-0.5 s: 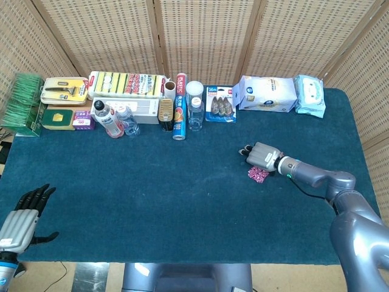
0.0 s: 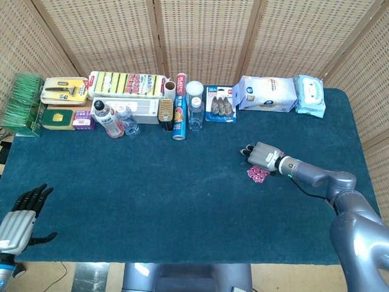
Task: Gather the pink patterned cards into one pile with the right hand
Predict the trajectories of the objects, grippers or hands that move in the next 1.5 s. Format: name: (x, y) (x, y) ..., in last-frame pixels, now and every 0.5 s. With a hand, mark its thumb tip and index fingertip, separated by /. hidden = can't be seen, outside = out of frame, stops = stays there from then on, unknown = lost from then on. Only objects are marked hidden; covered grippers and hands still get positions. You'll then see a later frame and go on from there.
left robot hand: (57, 234)/(53, 188) (51, 231)/(45, 186) (42, 235)/(32, 189) (24, 233)/(2, 190)
right robot hand: (269, 173)/(247, 159) (266, 175)/(240, 160) (271, 181)/(247, 158) (312, 190)/(311, 152)

